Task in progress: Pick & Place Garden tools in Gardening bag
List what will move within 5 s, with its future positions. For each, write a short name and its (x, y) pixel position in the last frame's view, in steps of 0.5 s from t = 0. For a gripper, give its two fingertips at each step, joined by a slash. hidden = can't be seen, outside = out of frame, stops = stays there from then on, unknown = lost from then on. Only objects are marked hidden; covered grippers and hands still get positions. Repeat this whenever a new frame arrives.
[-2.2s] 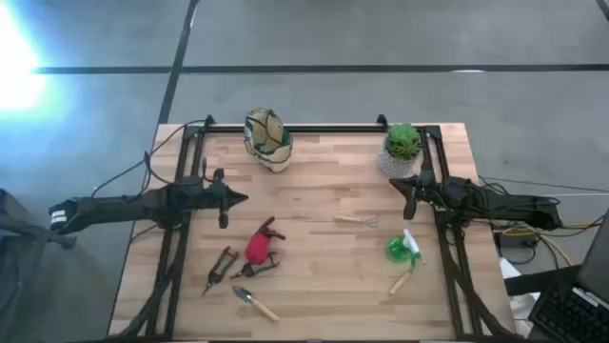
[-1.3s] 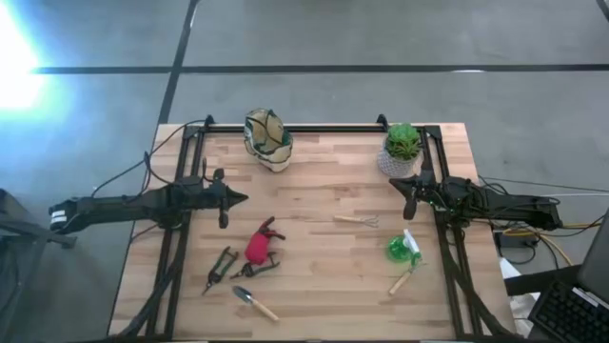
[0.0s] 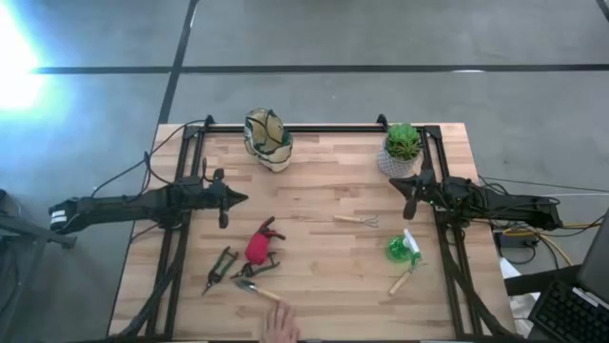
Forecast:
robot's left gripper: (248, 199)/(248, 199) (248, 199)/(248, 199) (248, 199)/(248, 199) (248, 199)/(248, 199) (248, 199)/(248, 199) (248, 199)/(248, 199) (248, 199)/(248, 199) (250, 195)/(250, 196) (250, 172)/(251, 177) (268, 148)/(271, 156) (270, 135)/(273, 142)
robot's right gripper: (389, 180)/(389, 180) (389, 180)/(389, 180) (388, 178)/(388, 178) (385, 185)/(385, 185) (361, 189)/(361, 189) (357, 189)/(357, 189) (366, 191)/(366, 191) (375, 188)/(375, 188) stops

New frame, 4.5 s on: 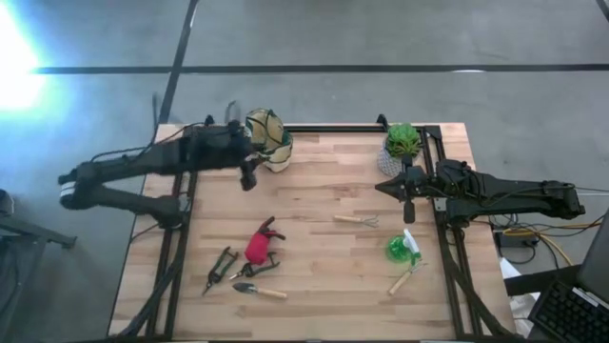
beige and green gardening bag: (268, 141) (268, 141) (268, 141) (268, 141) (268, 141) (268, 141) (269, 141) (277, 153) (287, 180) (296, 200) (299, 208)
robot's left gripper: (268, 148)/(271, 156) (270, 135)/(273, 142) (270, 142)/(273, 149) (272, 145)/(275, 151) (274, 147)/(278, 153) (275, 149)/(277, 154) (277, 153)/(278, 153) (287, 167)/(287, 167) (295, 197)/(295, 197) (308, 228)/(308, 228) (310, 239)/(310, 239)

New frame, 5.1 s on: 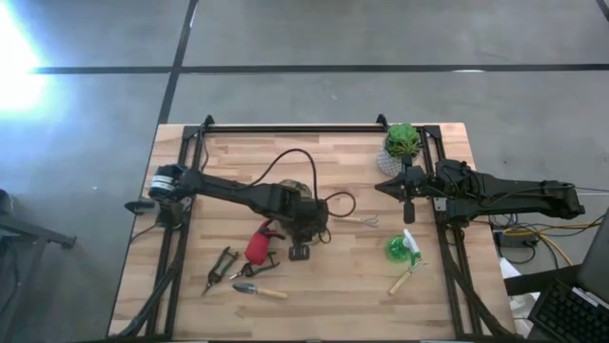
beige and green gardening bag: (298, 210) (304, 224) (308, 229) (309, 230) (310, 232) stops
robot's left gripper: (311, 240)/(311, 241) (316, 252)/(316, 252) (323, 246)/(323, 246) (321, 250)/(321, 250) (325, 254)/(325, 254) (326, 254)/(326, 254) (327, 252)/(325, 257) (330, 249)/(327, 260) (319, 240)/(314, 251) (306, 203)/(303, 214) (299, 200)/(297, 206)

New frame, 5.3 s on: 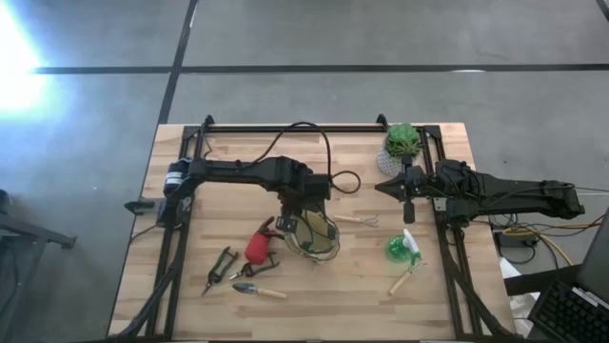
robot's left gripper: (298, 206)/(298, 207) (297, 208)/(297, 208) (297, 214)/(297, 214) (299, 204)/(299, 204) (297, 211)/(297, 211) (297, 216)/(297, 216) (296, 222)/(296, 222) (301, 220)/(301, 221) (304, 216)/(299, 225) (301, 220)/(296, 228) (298, 222)/(296, 227)

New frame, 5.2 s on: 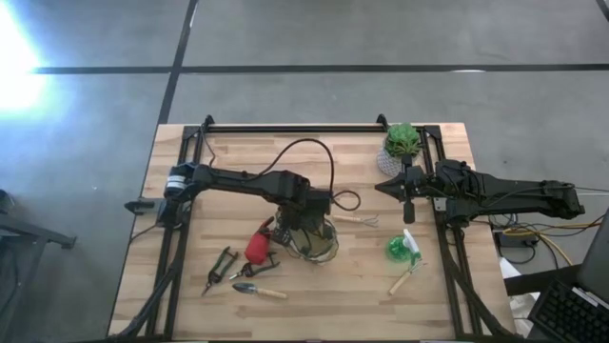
robot's left gripper: (297, 224)/(297, 225) (303, 222)/(303, 222) (303, 225)/(302, 225) (303, 228)/(302, 229) (301, 235)/(301, 235) (306, 229)/(305, 229) (306, 229)/(306, 229) (307, 230)/(307, 230) (303, 234)/(303, 235) (297, 229)/(297, 229) (292, 236)/(292, 236)
robot's right gripper: (375, 187)/(375, 187) (375, 187)/(375, 187) (375, 187)/(375, 187) (375, 187)/(375, 187) (375, 187)/(375, 187) (375, 187)/(375, 187) (375, 187)/(375, 187) (375, 187)/(375, 187) (378, 174)/(378, 174) stops

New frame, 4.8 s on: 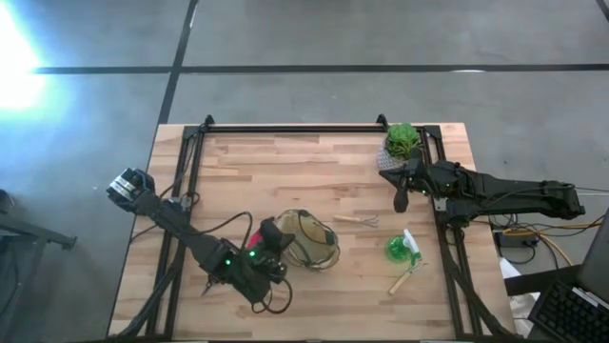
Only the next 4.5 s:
robot's left gripper: (295, 235)/(295, 236) (287, 232)/(287, 232) (287, 232)/(287, 232) (294, 236)/(294, 236) (290, 246)/(290, 247) (287, 247)/(287, 249) (269, 260)/(271, 264) (268, 256)/(271, 261) (272, 262)/(273, 266) (268, 267)/(267, 272)
robot's right gripper: (379, 172)/(379, 172) (383, 164)/(383, 164) (386, 153)/(386, 153) stops

